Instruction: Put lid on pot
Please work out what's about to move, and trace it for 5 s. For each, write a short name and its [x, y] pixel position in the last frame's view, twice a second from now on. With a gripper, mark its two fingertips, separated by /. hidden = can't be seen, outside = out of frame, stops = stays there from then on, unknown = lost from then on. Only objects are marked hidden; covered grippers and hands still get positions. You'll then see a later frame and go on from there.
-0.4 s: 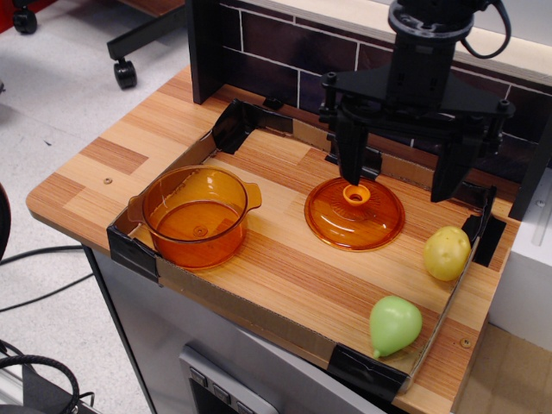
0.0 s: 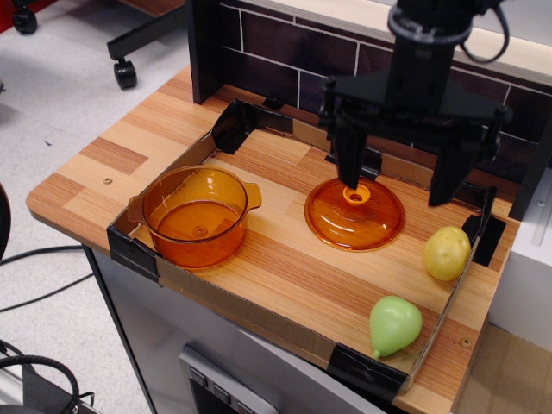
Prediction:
orange transparent lid: [354, 213] [354, 213] [354, 213] [357, 213] [340, 203] [317, 190] [294, 177] [261, 188] [229, 199] [206, 202] [194, 199]
black robot gripper: [350, 188]/[436, 205] [341, 190]/[416, 206] [332, 192]/[396, 207] [331, 195]/[382, 208] [317, 184]/[360, 196] [298, 170]/[336, 181] [279, 156]/[311, 166] [245, 167]/[276, 179] [211, 177]/[241, 191] [190, 180]/[217, 195] [177, 176]/[204, 193]

